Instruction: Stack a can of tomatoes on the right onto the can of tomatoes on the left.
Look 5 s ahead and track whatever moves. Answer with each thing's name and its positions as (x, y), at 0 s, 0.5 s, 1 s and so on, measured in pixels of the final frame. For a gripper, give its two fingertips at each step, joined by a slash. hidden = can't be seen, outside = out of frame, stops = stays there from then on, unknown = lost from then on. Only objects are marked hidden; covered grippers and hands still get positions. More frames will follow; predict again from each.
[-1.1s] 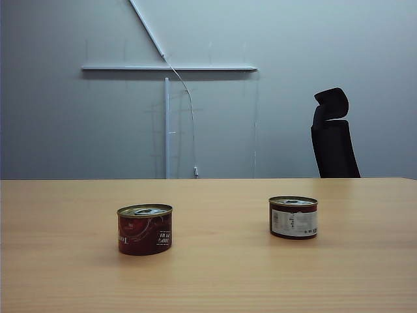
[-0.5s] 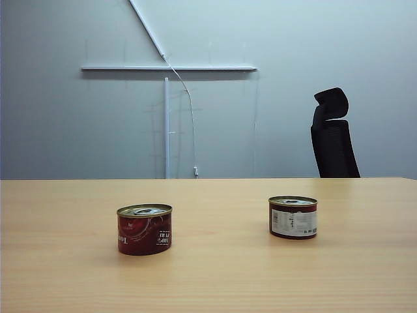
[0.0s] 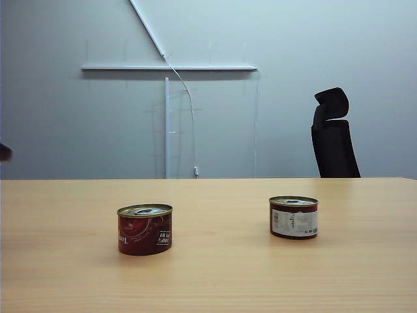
tomato can with white label: (293, 217) (293, 217) (294, 217) (281, 203) (198, 169) (154, 167) (150, 185) (147, 193) stops
robot's left gripper: (8, 155)/(8, 155) (40, 172)/(40, 172) (43, 171)/(43, 171) (43, 171)/(43, 171) (43, 171)/(43, 171) (43, 171)/(43, 171) (43, 171)/(43, 171) (43, 171)/(43, 171) (41, 171)/(41, 171) outside outside
robot's right gripper: outside (357, 97)/(378, 107) (274, 203)/(320, 207) (269, 205)/(295, 208) (160, 151)/(190, 159) (128, 168)/(161, 169) (135, 189)/(167, 188) (127, 194)/(160, 191) (106, 147)/(162, 153) outside outside

